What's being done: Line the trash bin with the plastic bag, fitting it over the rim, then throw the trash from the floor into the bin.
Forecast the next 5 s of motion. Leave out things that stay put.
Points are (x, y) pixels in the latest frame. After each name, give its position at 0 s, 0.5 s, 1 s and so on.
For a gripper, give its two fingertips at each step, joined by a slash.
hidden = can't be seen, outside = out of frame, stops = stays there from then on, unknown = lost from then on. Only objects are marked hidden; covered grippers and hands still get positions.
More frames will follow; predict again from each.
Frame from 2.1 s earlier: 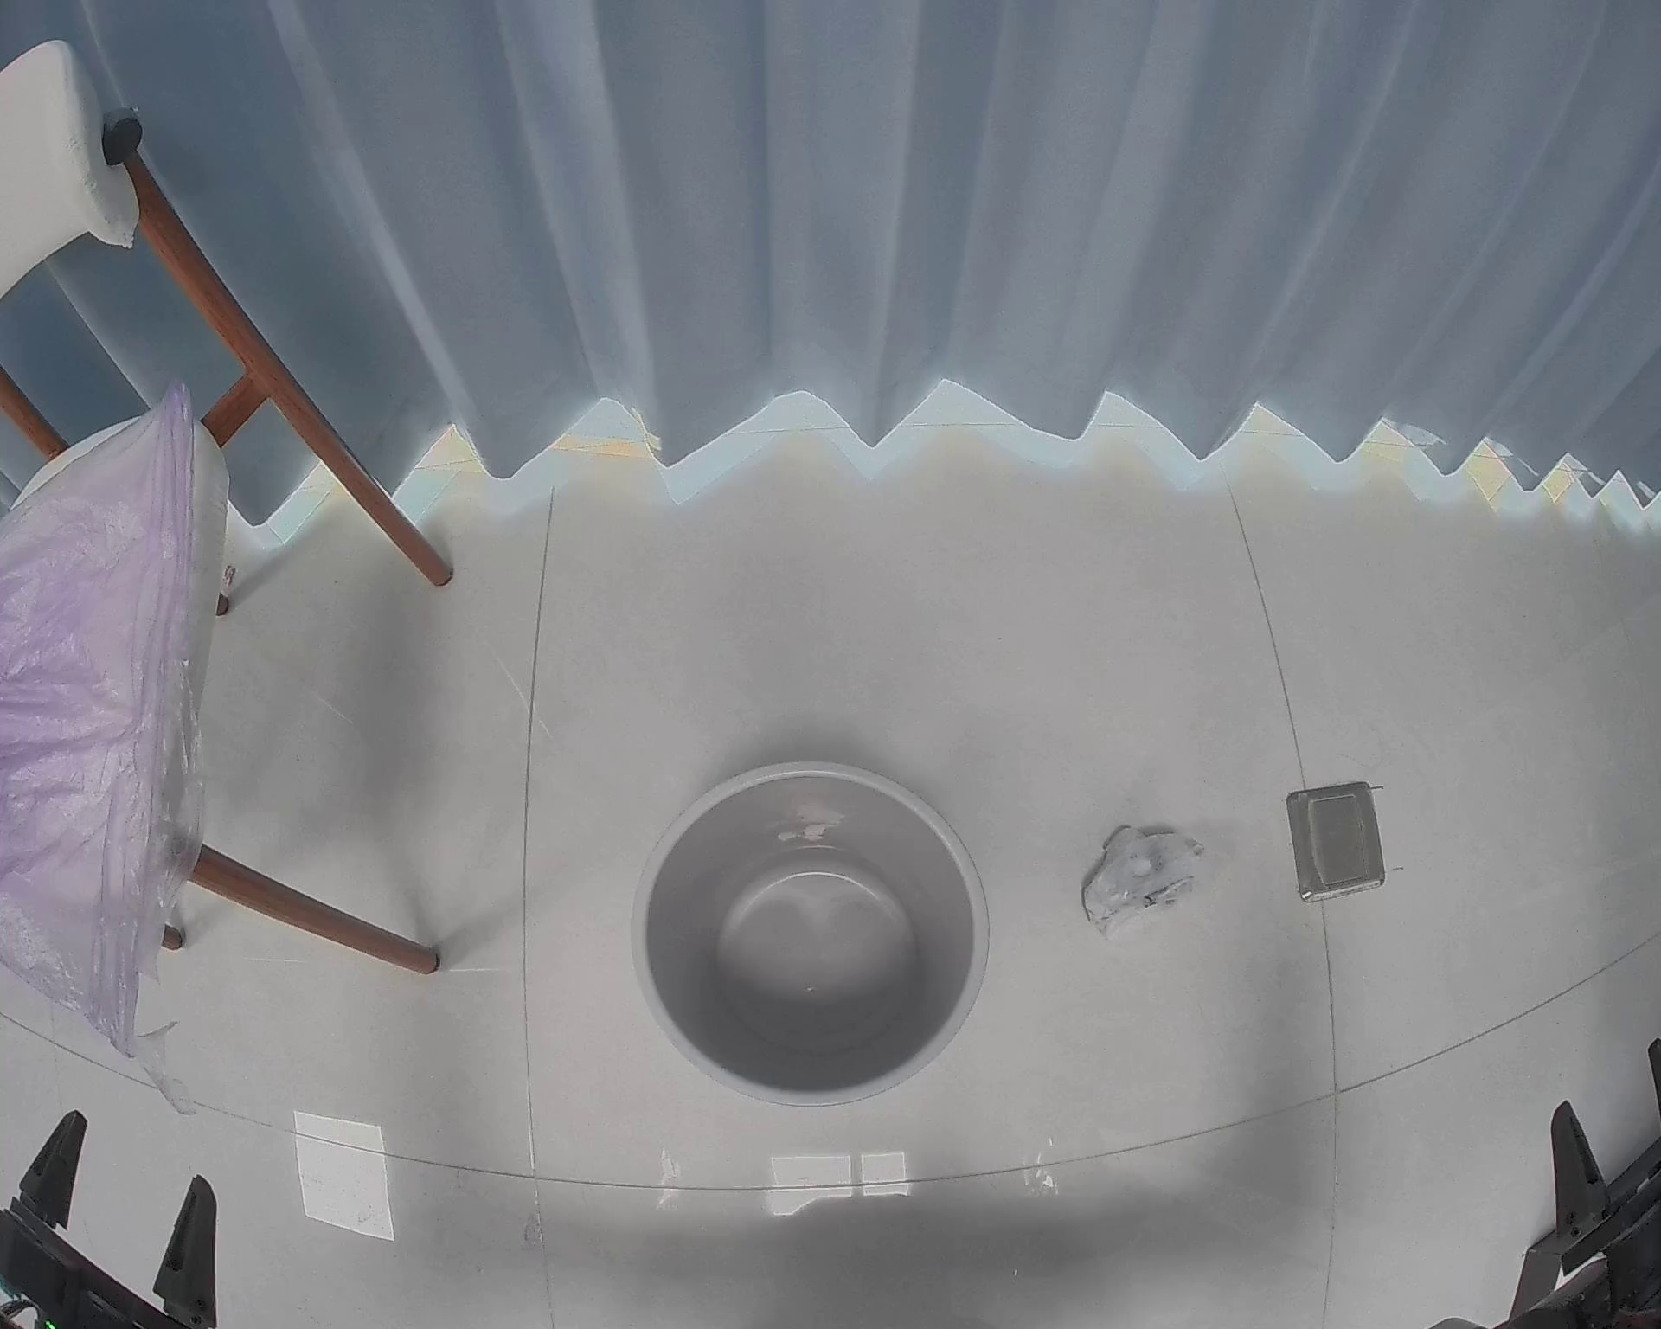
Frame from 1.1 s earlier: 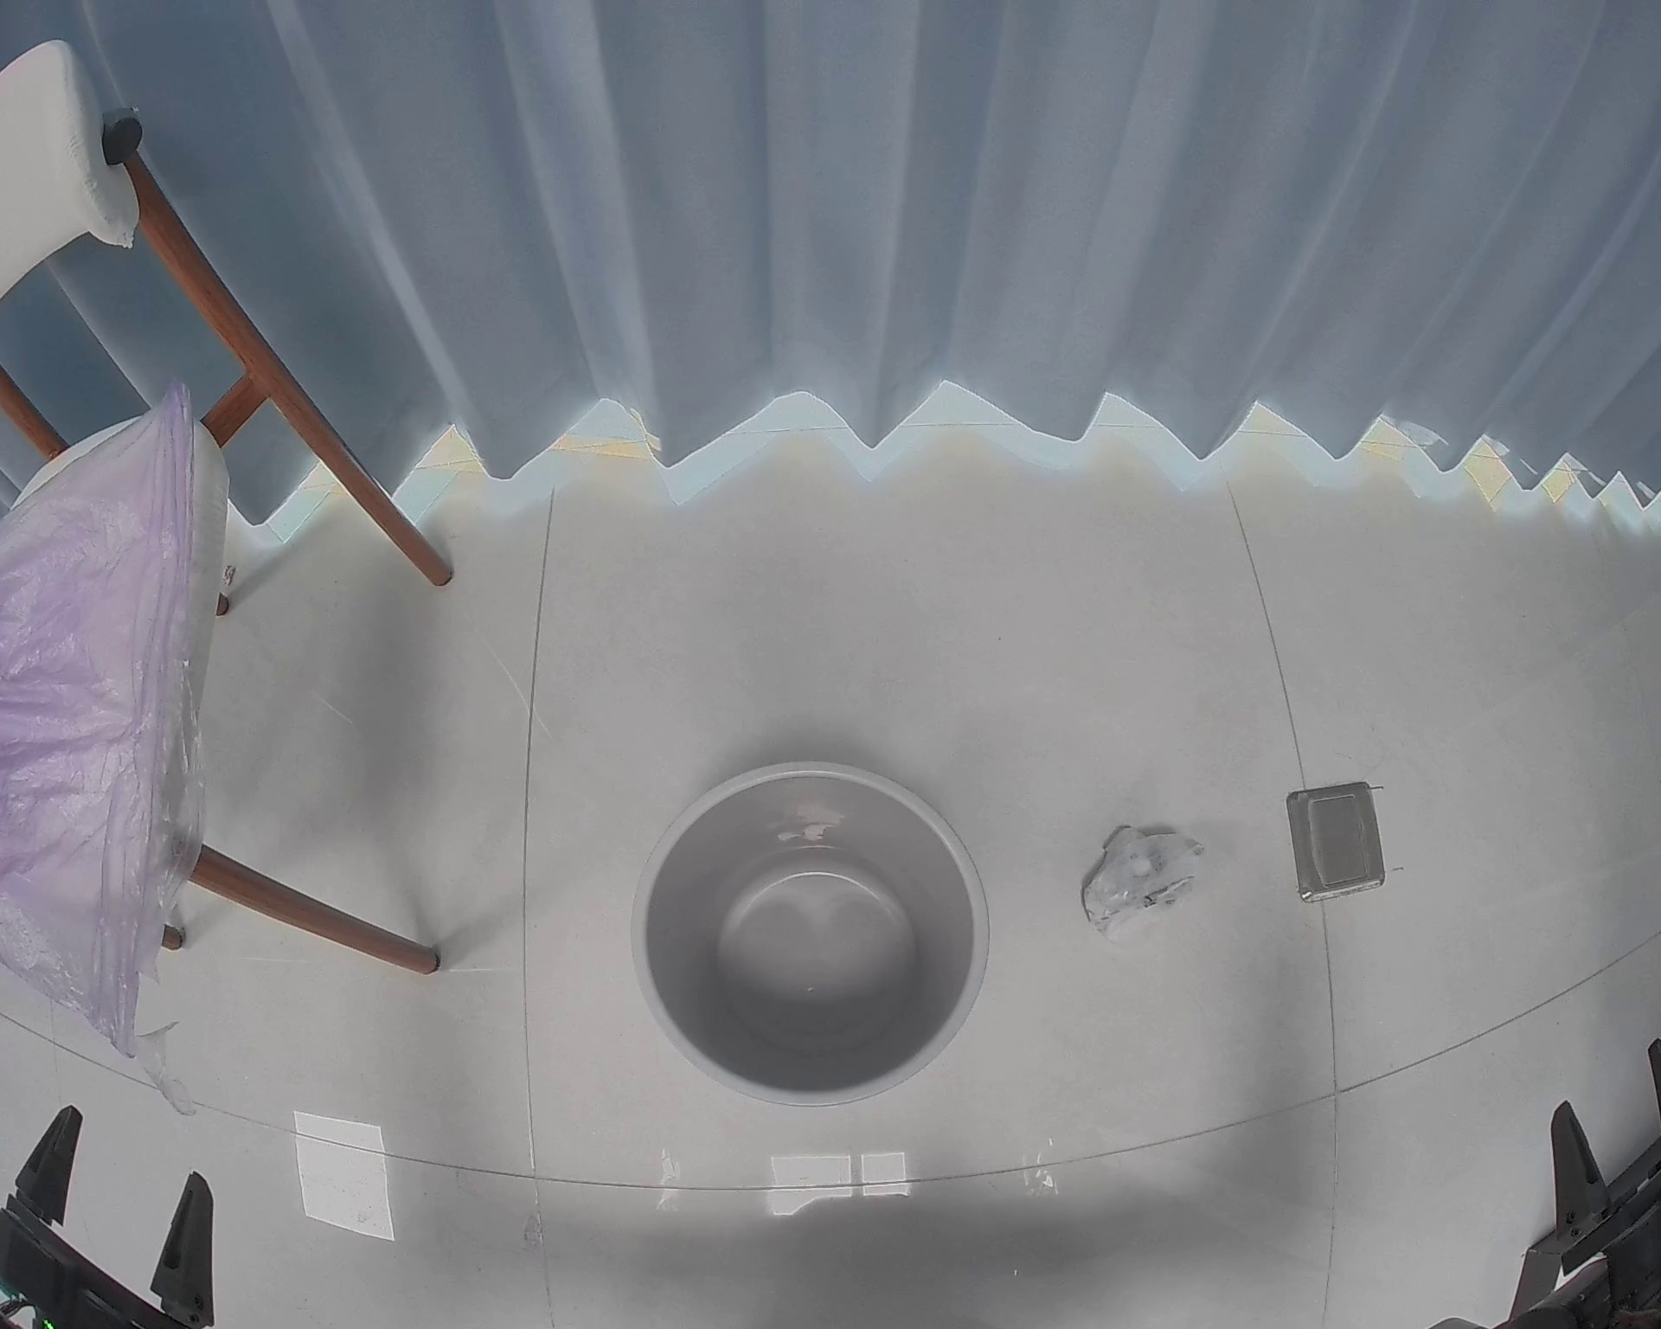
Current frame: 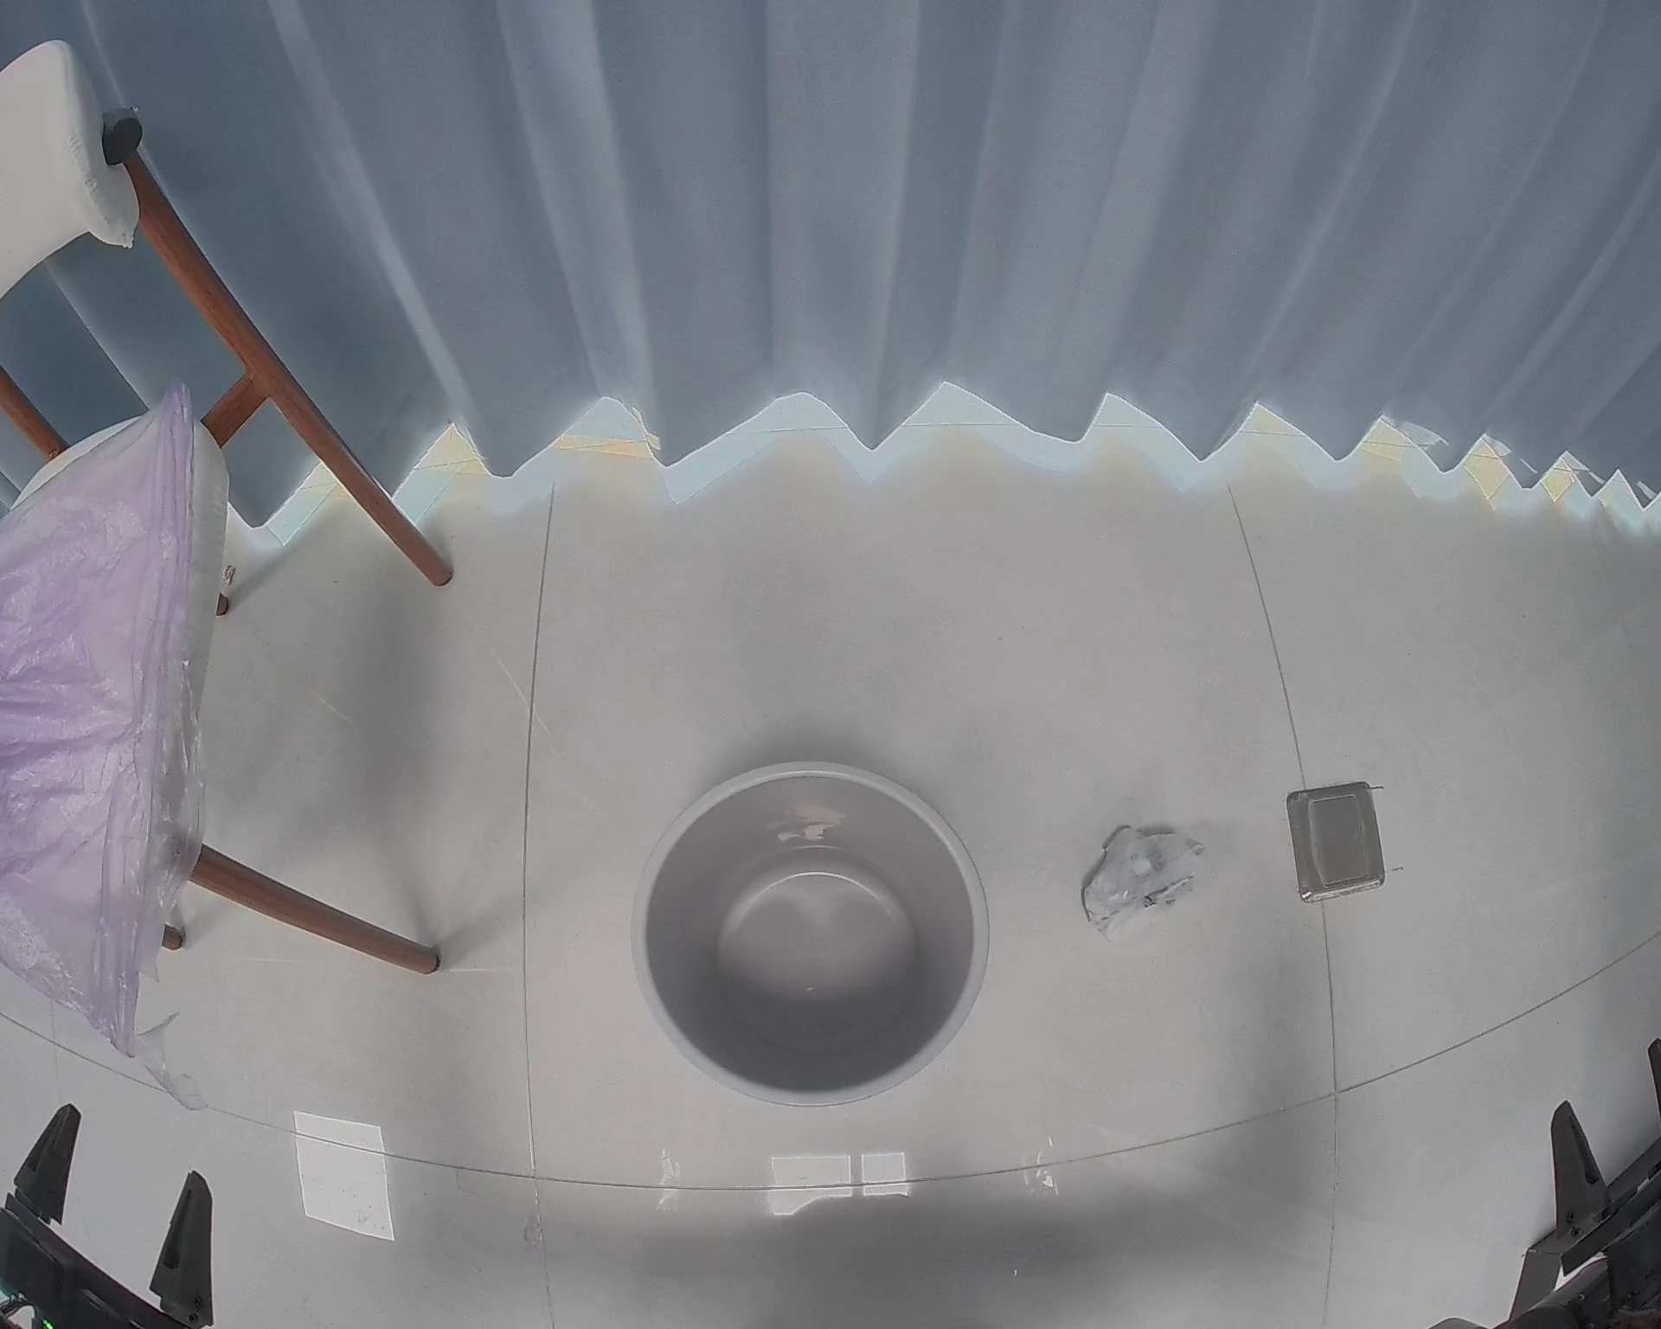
robot's left gripper: (76, 1111)/(197, 1180) (73, 1113)/(189, 1172) outside/(79, 1058) (0, 984)/(123, 1053) (6, 899)/(132, 971) (57, 849)/(188, 930) (90, 742)/(224, 805) (98, 626)/(232, 659) (97, 595)/(221, 620) (116, 611)/(236, 637) (174, 636)/(181, 638)

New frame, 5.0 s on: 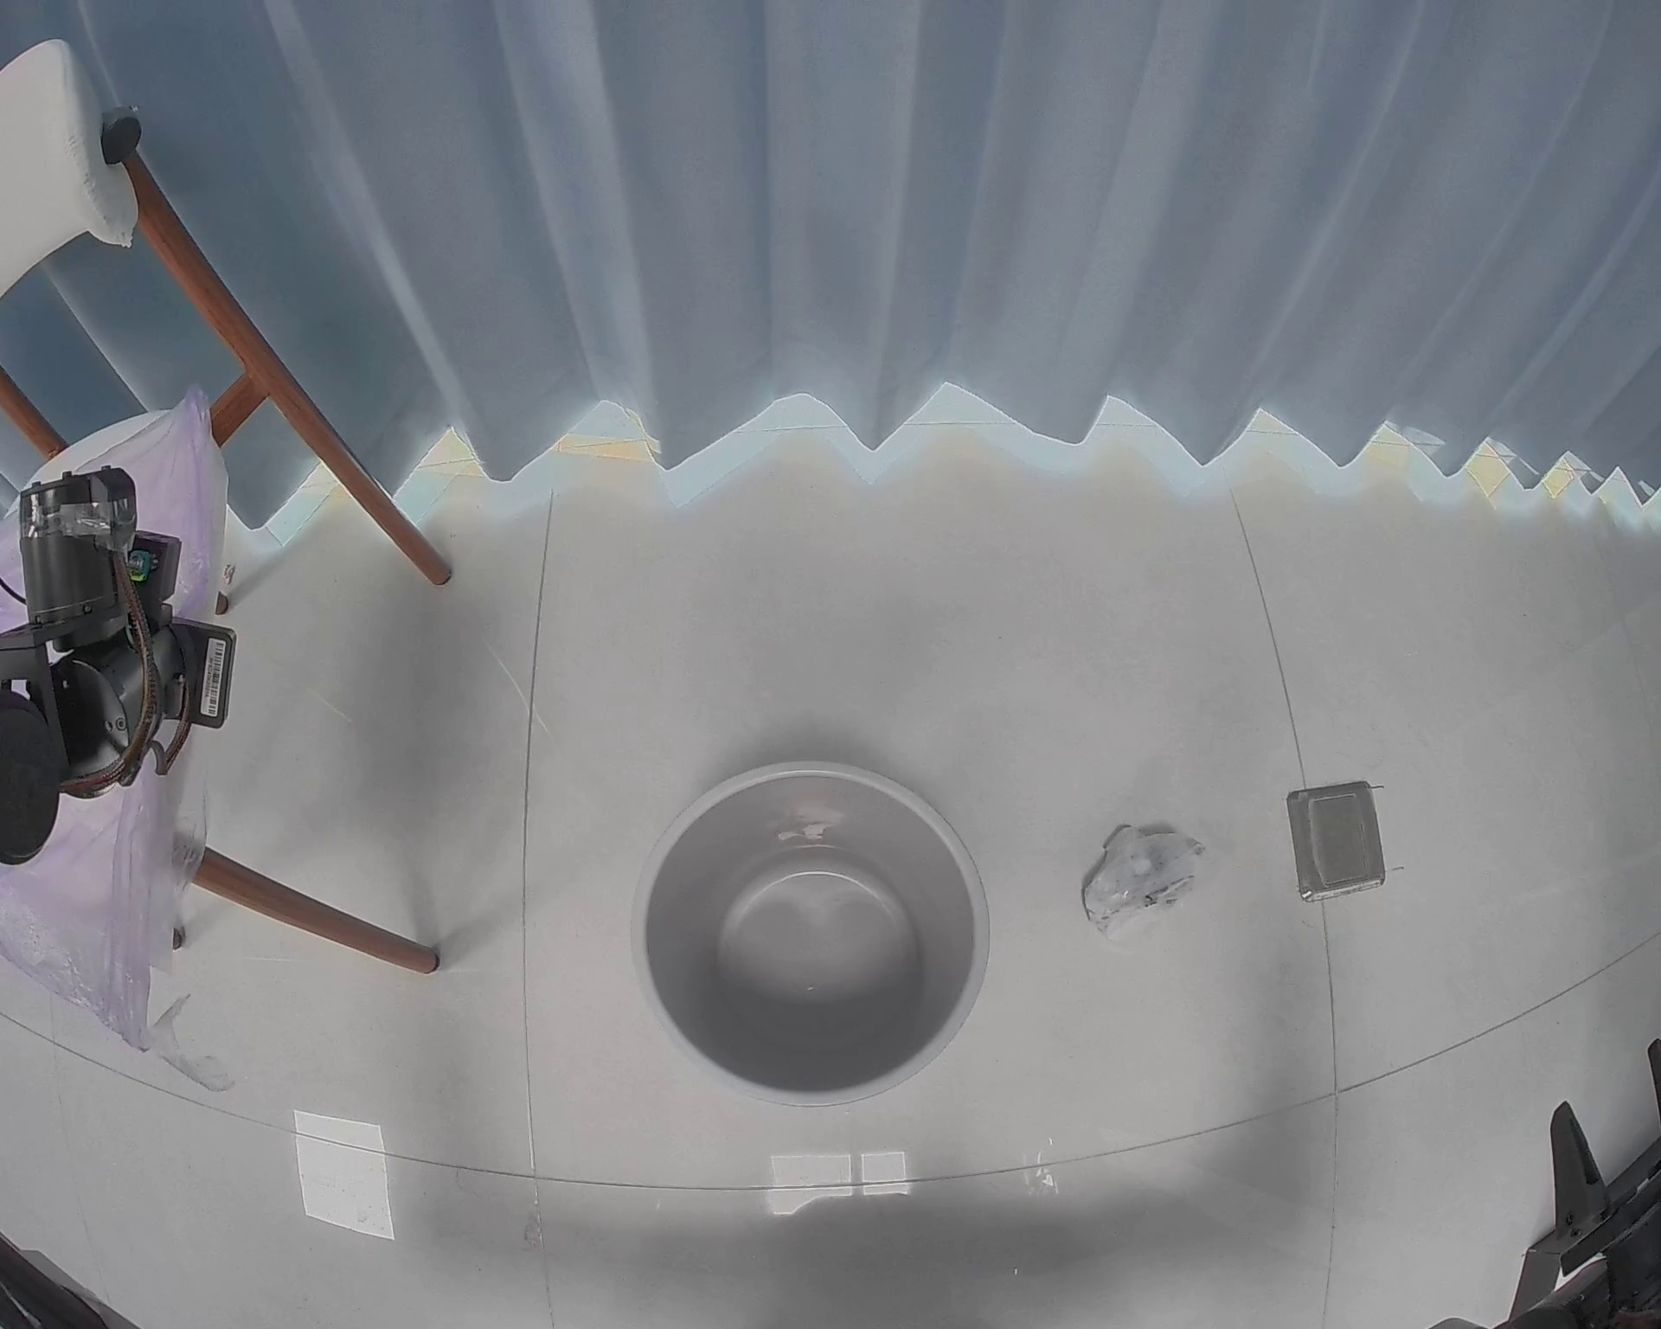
purple plastic bag: (94, 727) (113, 743) (132, 760) (161, 775) (223, 776) (272, 762) (322, 740) (392, 720) (489, 699) (614, 705) (750, 731)
robot's left gripper: (174, 636)/(181, 638) (187, 610)/(194, 611) (199, 625)/(206, 627) (250, 682)/(256, 681) (341, 675)/(348, 675) (363, 558)/(369, 556) (431, 510)/(437, 508) (528, 508)/(535, 507) (646, 492)/(654, 491) (768, 416)/(776, 415) (875, 486)/(884, 487)

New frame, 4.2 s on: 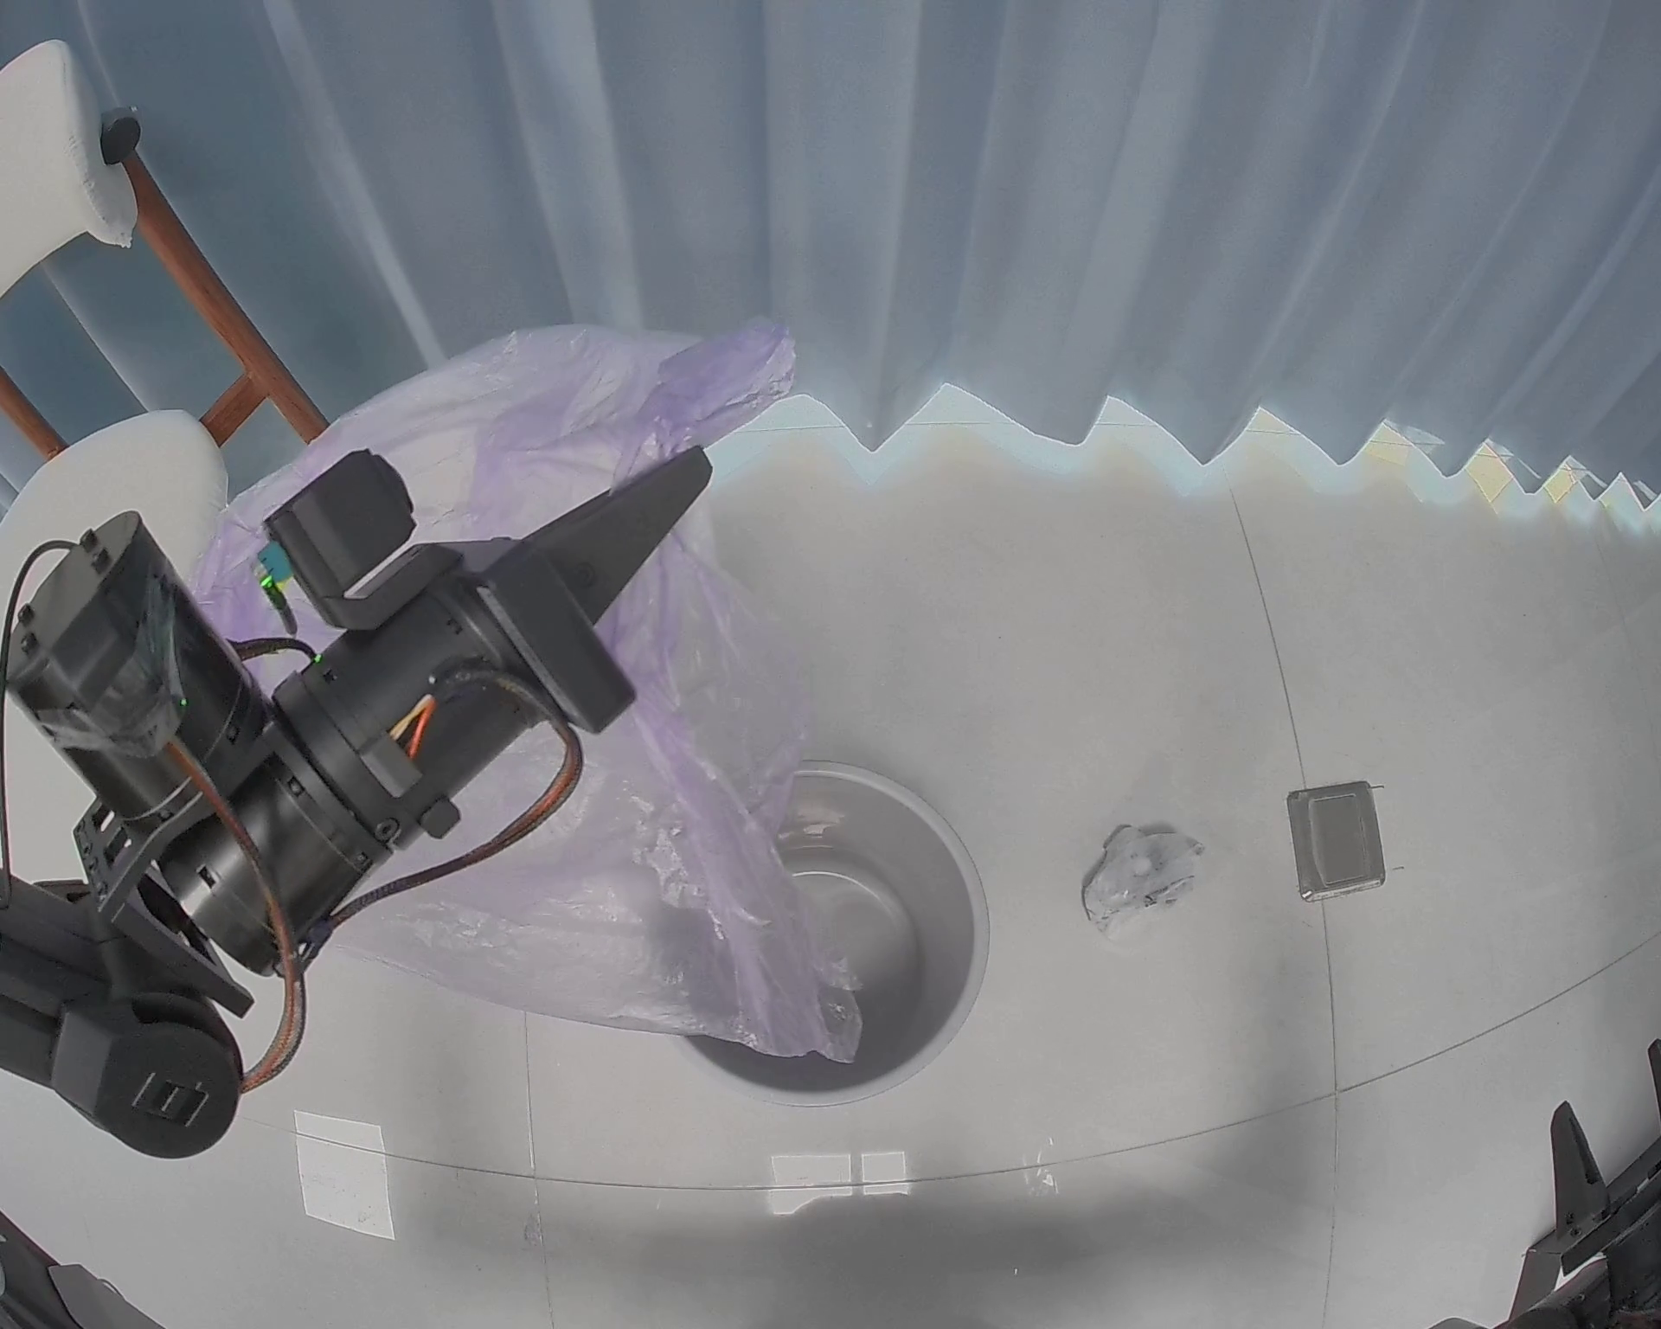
purple plastic bag: (532, 690) (668, 715) (805, 741) (901, 771) (860, 813) (833, 860) (808, 874) (783, 882) (771, 891) (778, 899) (782, 904)
robot's left gripper: (691, 461)/(699, 460) (838, 434)/(847, 433) (870, 528)/(880, 529) (915, 580)/(926, 583) (850, 740)/(860, 747) (837, 876)/(846, 888) (750, 855)/(758, 864) (753, 638)/(762, 641) (728, 599)/(737, 600) (796, 657)/(805, 660) (801, 714)/(810, 717)

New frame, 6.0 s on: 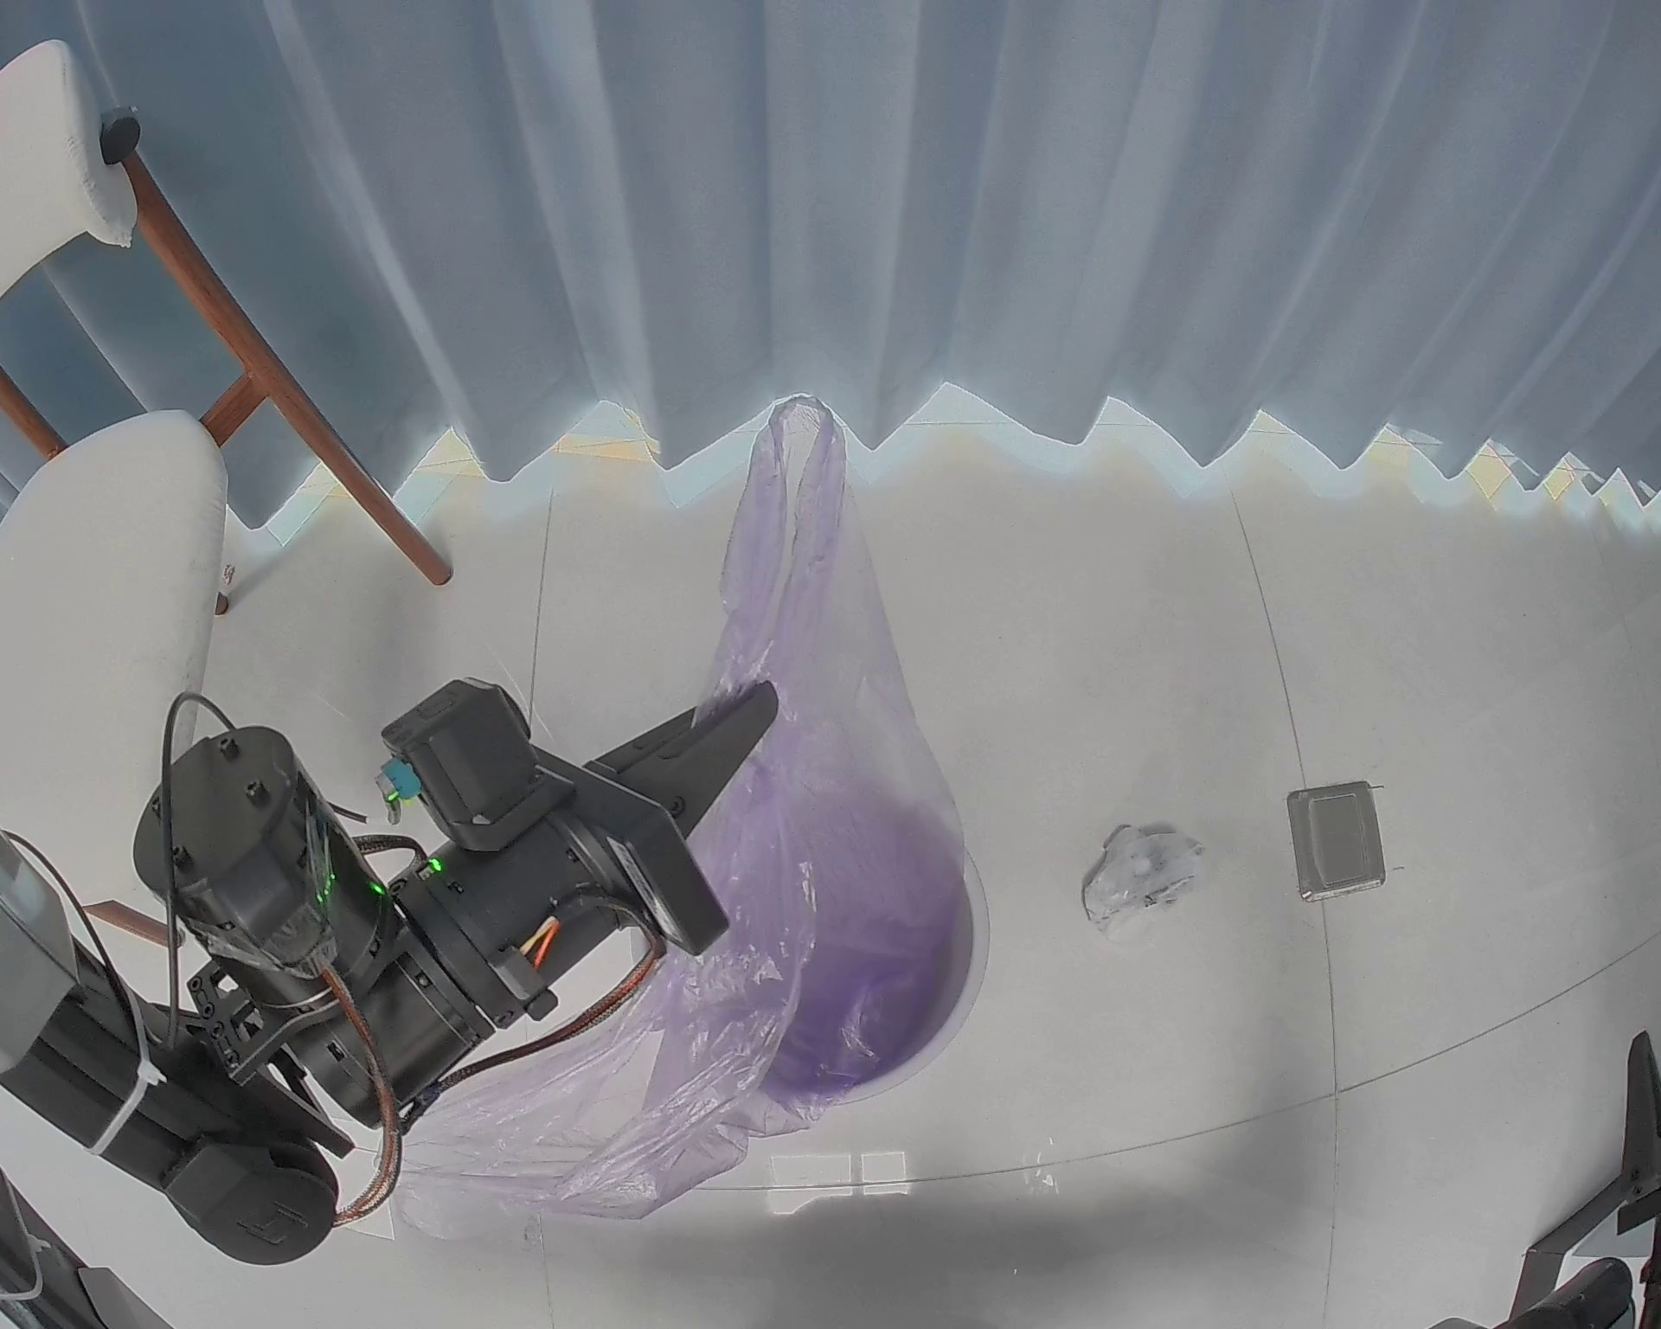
purple plastic bag: (766, 906) (773, 909) (773, 909) (768, 909) (766, 909) (763, 909) (758, 903) (755, 901) (732, 895) (717, 901) (713, 903)
robot's left gripper: (757, 695)/(766, 697) (771, 700)/(781, 702) (772, 707)/(781, 709) (764, 711)/(773, 713) (761, 709)/(770, 712) (759, 704)/(768, 706) (749, 690)/(758, 693) (745, 686)/(754, 688) (730, 661)/(739, 663) (748, 677)/(756, 678) (756, 695)/(764, 697)
robot's right gripper: (1641, 1041)/outside (1640, 1043)/outside (1593, 936)/(1617, 897) (1389, 998)/(1436, 976) (1261, 932)/(1310, 946) (1125, 863)/(1177, 898) (998, 828)/(1069, 856) (938, 859)/(942, 861) (806, 837)/(811, 839) (787, 798)/(792, 800) (922, 987)/(928, 988)

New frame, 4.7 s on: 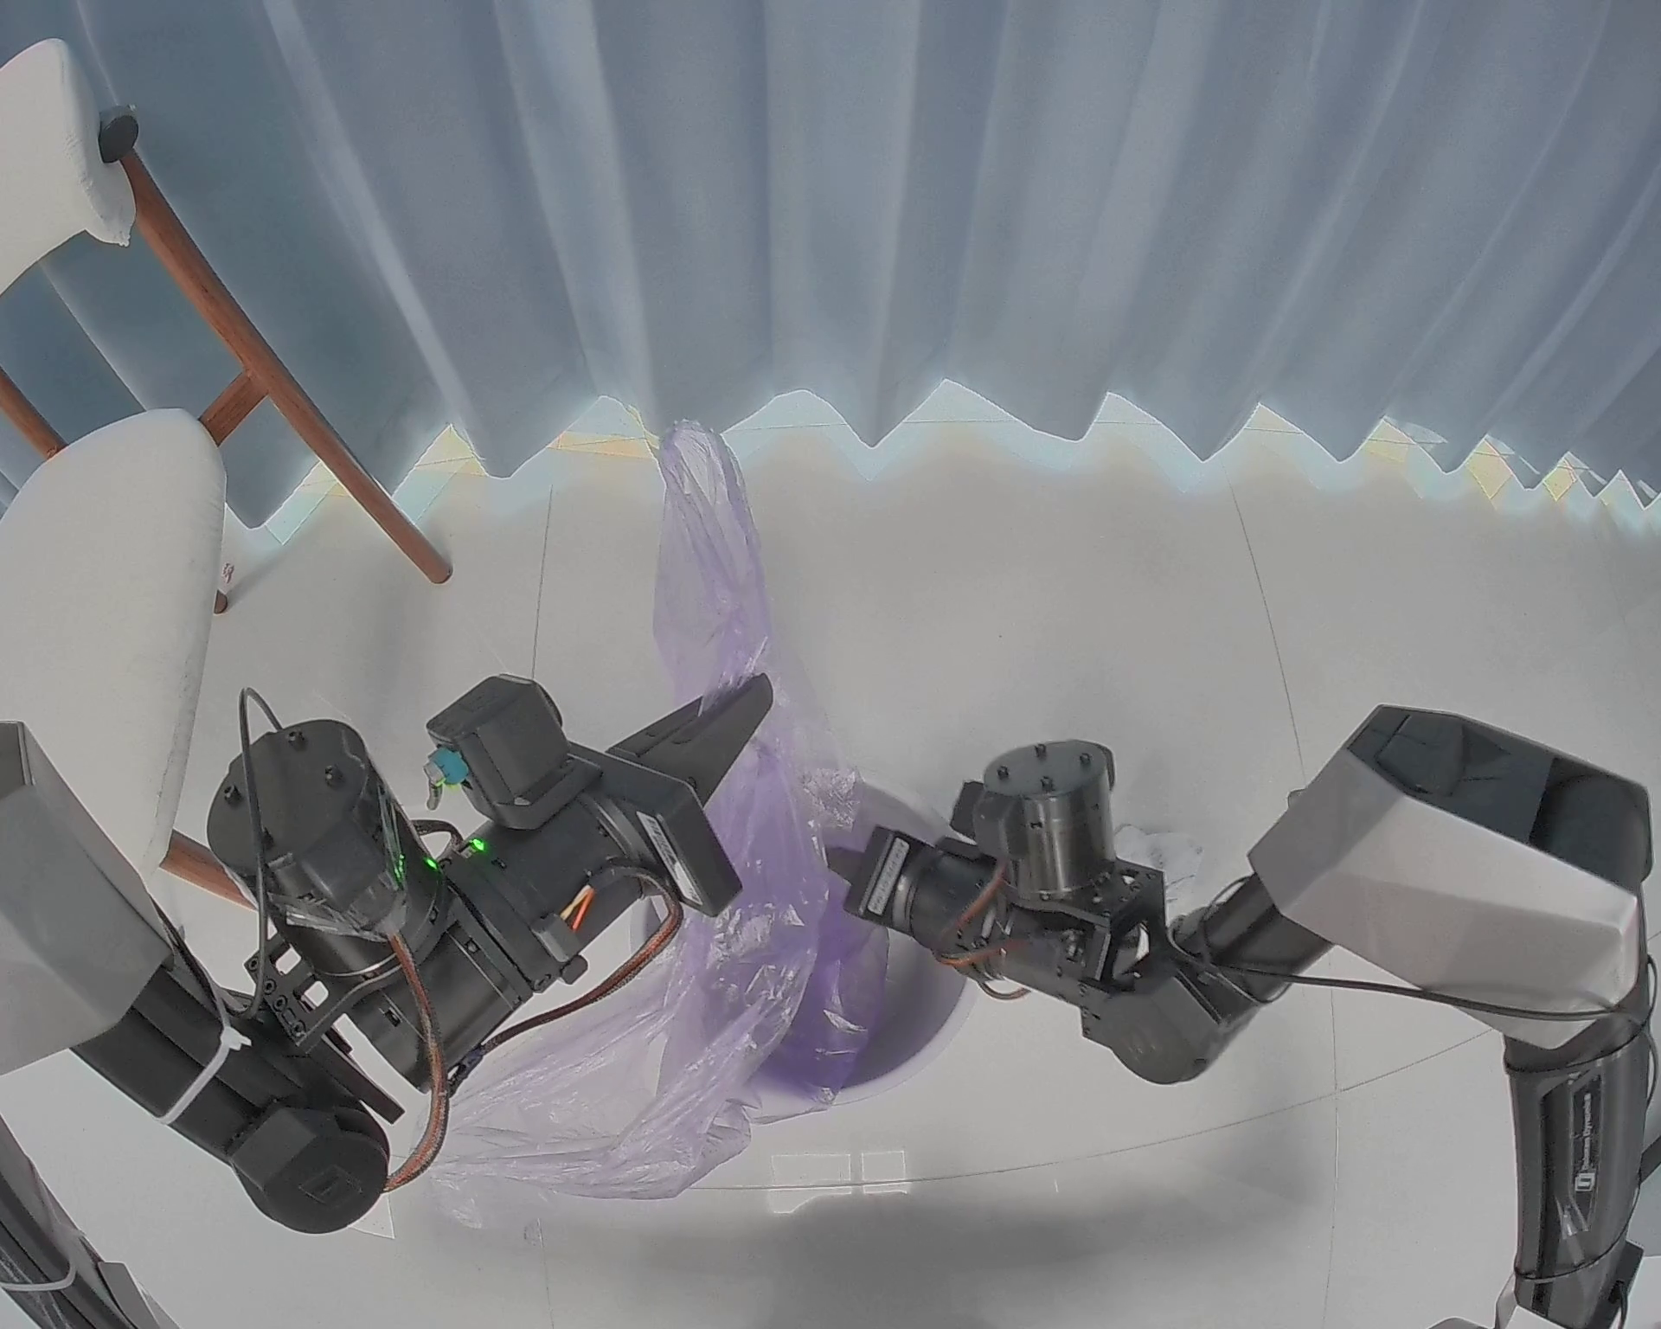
purple plastic bag: (711, 903) (713, 903) (711, 903) (718, 896) (753, 861) (760, 904) (759, 909) (759, 909) (763, 911) (778, 913) (794, 909)
robot's left gripper: (753, 686)/(761, 687) (757, 700)/(766, 702) (754, 696)/(763, 698) (752, 690)/(761, 692) (756, 710)/(764, 712) (752, 742)/(760, 744) (744, 773)/(752, 776) (733, 764)/(741, 767) (737, 769)/(746, 771) (782, 791)/(791, 794) (790, 792)/(799, 796)
robot's right gripper: (833, 860)/(838, 863) (914, 1064)/(921, 1064) (767, 1188)/(774, 1186) (670, 1123)/(677, 1122) (760, 924)/(766, 924) (786, 1102)/(792, 1101) (933, 1252)/(939, 1248) (850, 1076)/(965, 1001) (858, 978)/(976, 897) (776, 1104)/(891, 1014) (839, 1058)/(846, 1053)

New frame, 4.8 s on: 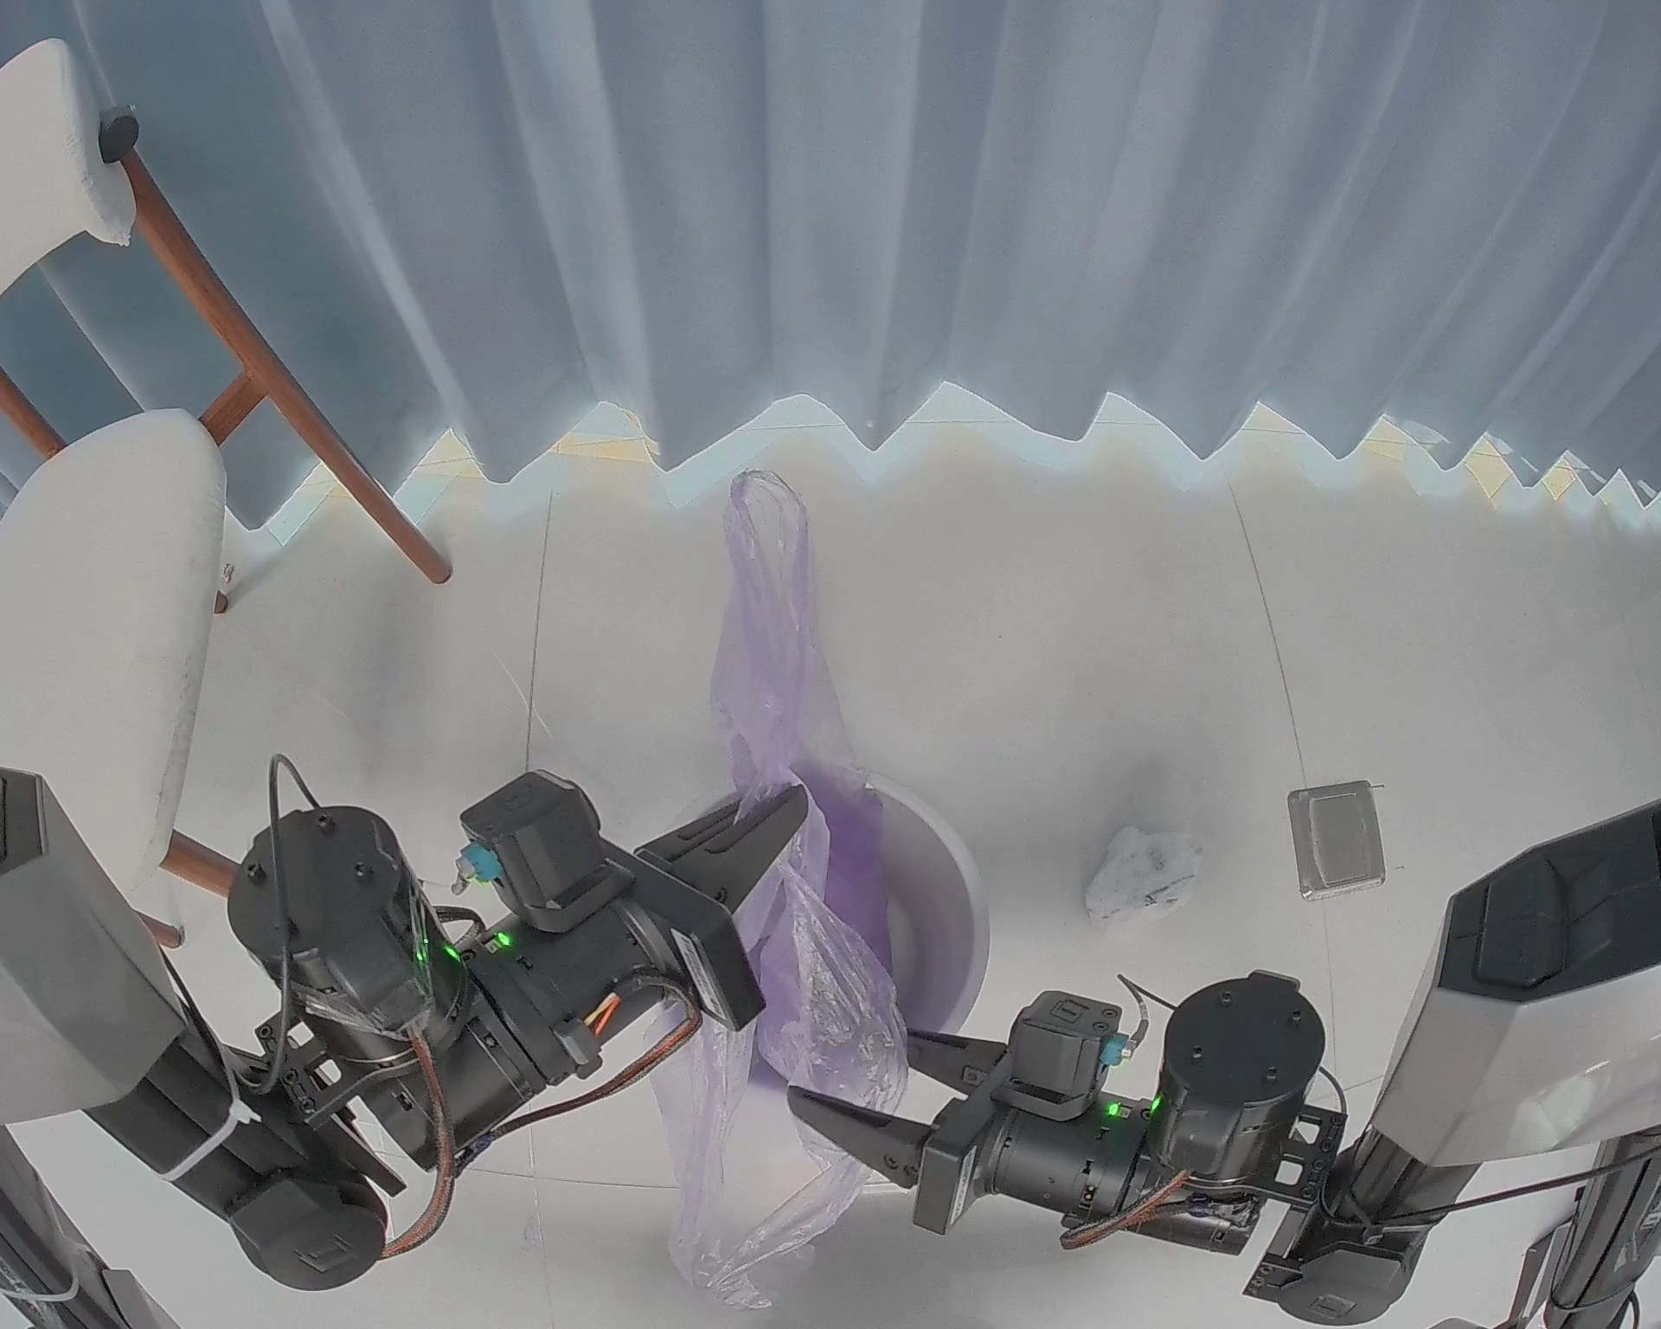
purple plastic bag: (789, 911) (802, 906) (821, 891) (824, 890) (823, 893) (821, 887) (853, 827) (857, 787) (851, 755) (846, 749) (845, 768)
robot's left gripper: (789, 795)/(798, 798) (787, 787)/(807, 794) (655, 689)/(800, 699) (709, 784)/(853, 826) (745, 827)/(889, 874) (800, 841)/(808, 843) (713, 759)/(720, 760) (659, 742)/(666, 742) (633, 709)/(638, 708) (607, 771)/(612, 770) (605, 849)/(610, 847)
robot's right gripper: (800, 1098)/(871, 1042) (852, 1026)/(859, 1022) (893, 949)/(900, 945) (892, 965)/(899, 961) (881, 982)/(888, 977) (884, 970)/(891, 965) (973, 804)/(980, 802) (1047, 730)/(1053, 730) (1060, 723)/(1066, 724) (1074, 763)/(1080, 764) (1070, 815)/(1076, 815)

